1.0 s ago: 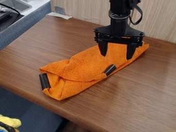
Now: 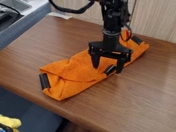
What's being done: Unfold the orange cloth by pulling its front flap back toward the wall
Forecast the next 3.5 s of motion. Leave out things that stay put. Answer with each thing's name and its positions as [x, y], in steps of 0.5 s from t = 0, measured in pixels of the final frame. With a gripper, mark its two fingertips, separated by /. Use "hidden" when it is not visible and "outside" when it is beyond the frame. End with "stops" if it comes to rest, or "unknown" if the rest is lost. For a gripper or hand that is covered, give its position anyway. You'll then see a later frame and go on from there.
orange cloth: [91, 67] [91, 67] [90, 66] [89, 65] [88, 60] [84, 60] [82, 61] [76, 61]
black robot gripper: [96, 69]/[118, 74] [98, 71]/[113, 75] [104, 73]/[108, 74] [99, 65]/[102, 65] [89, 38]/[92, 38] [78, 35]/[81, 35] [70, 42]/[72, 43] [61, 43]/[67, 44]

